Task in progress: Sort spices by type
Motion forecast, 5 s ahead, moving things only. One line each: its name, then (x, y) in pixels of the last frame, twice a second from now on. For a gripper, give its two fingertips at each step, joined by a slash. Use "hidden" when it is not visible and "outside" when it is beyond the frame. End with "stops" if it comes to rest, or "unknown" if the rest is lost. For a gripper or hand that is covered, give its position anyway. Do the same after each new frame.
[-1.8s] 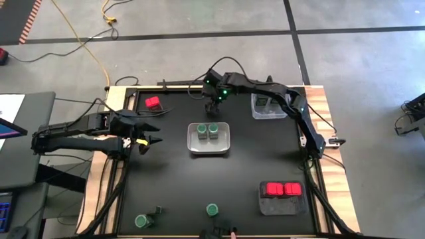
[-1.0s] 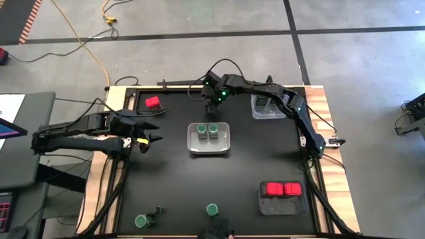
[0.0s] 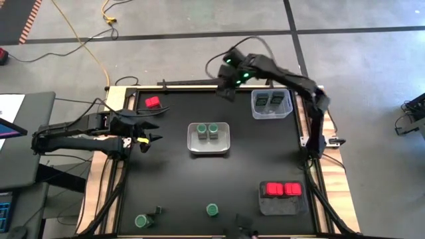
dark-lidded spice jar: (227, 94) (247, 100) (266, 106) (281, 111) (277, 111) (281, 108) (282, 108) (280, 107) stops
robot's right gripper: (221, 91)/(223, 85) (254, 96)/(256, 90) (275, 110)/(277, 104) (271, 106)/(272, 100) (271, 107)/(270, 101) (277, 106)/(277, 100) (276, 105)/(276, 100) (276, 106)/(276, 99) (277, 106)/(277, 99) (278, 105)/(278, 98) (276, 97)/(277, 90)

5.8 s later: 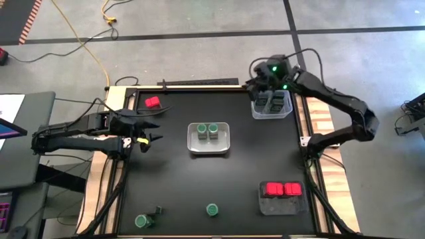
robot's left gripper: (161, 127)/(163, 136) (160, 127)/(163, 136) (164, 135)/(166, 145) (175, 144)/(178, 153) (192, 151)/(197, 161) (178, 171)/(187, 178) (165, 184)/(174, 192) (168, 183)/(170, 196) (164, 190)/(163, 203) (160, 192)/(157, 204) (160, 192)/(156, 204)
robot's right gripper: (241, 87)/(245, 83) (225, 123)/(228, 118) (238, 151)/(241, 146) (246, 163)/(250, 158) (257, 174)/(262, 163) (257, 175)/(263, 163) (246, 188)/(250, 175) (236, 185)/(240, 172) (207, 193)/(215, 180) (209, 204)/(222, 195) (204, 217)/(216, 208)

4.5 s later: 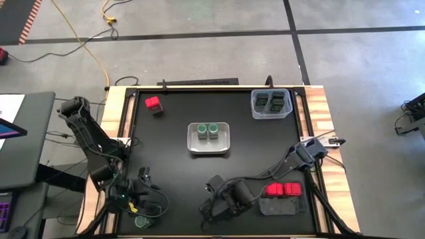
robot's right gripper: (209, 204)/(222, 195) (204, 217)/(216, 208) (204, 215)/(215, 206) (205, 210)/(215, 199) (209, 208)/(218, 196) (214, 210)/(224, 198) (224, 215)/(235, 202) (220, 219)/(235, 206) (212, 225)/(225, 209) (204, 212)/(218, 199) (205, 207)/(215, 198)

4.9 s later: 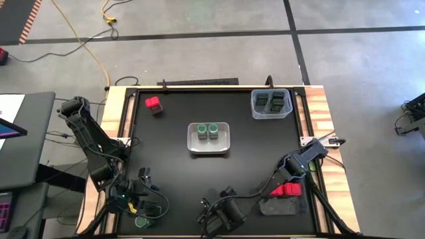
green-lidded spice jar: hidden hidden hidden hidden (228, 139) (210, 145) (204, 143) stops
robot's left gripper: (159, 193)/(156, 205) (159, 193)/(156, 205) (161, 189)/(159, 201) (173, 172)/(172, 183) (178, 155)/(180, 166) (178, 153)/(180, 163) (178, 157)/(179, 168) stops
robot's right gripper: (204, 208)/(216, 198) (206, 206)/(213, 197) (209, 188)/(215, 178) (224, 145)/(228, 134) (226, 138)/(228, 128) (209, 150)/(208, 140) (203, 148)/(202, 138) (202, 147)/(202, 138) (202, 147)/(201, 137) (202, 144)/(201, 134) (201, 143)/(201, 134)

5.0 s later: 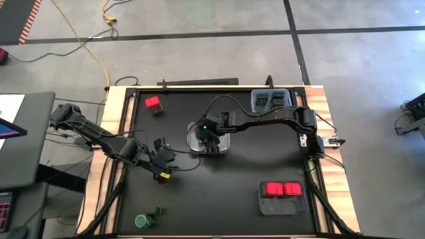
robot's left gripper: (177, 157)/(178, 167) (177, 157)/(178, 167) (177, 157)/(178, 167) (177, 157)/(178, 167) (177, 157)/(178, 167) (177, 157)/(178, 168) (177, 157)/(179, 168) (178, 155)/(181, 165) (188, 138)/(192, 147) (186, 124)/(192, 131) (165, 100)/(172, 105)
robot's right gripper: (201, 143)/(201, 134) (200, 145)/(199, 135) (201, 145)/(200, 135) (200, 146)/(199, 134) (200, 145)/(199, 133) (204, 138)/(206, 127) (226, 156)/(233, 147) (252, 187)/(262, 179) (267, 152)/(275, 143) (265, 141)/(271, 132) (261, 135)/(267, 128)

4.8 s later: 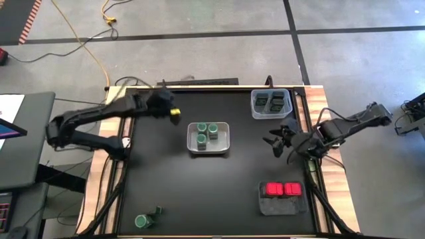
red-lidded spice jar: (154, 106) (154, 106) (154, 106) (154, 106) (154, 106) (154, 106) (153, 106) (155, 108) (158, 112) (186, 128) (215, 172)
robot's left gripper: (176, 105)/(182, 111) (157, 96)/(165, 100) (154, 88)/(164, 93) (155, 84)/(167, 89) (166, 86)/(174, 95) (157, 93)/(162, 104) (151, 100)/(155, 110) (150, 102)/(154, 108) (152, 104)/(157, 110) (175, 120)/(181, 127) (213, 155)/(218, 165)
robot's right gripper: (263, 138)/(269, 131) (257, 132)/(264, 127) (254, 134)/(262, 128) (255, 130)/(262, 125) (255, 130)/(262, 125) (254, 130)/(262, 125) (254, 130)/(262, 125) (254, 130)/(262, 125) (257, 131)/(265, 126) (267, 138)/(276, 131) (268, 145)/(275, 137)

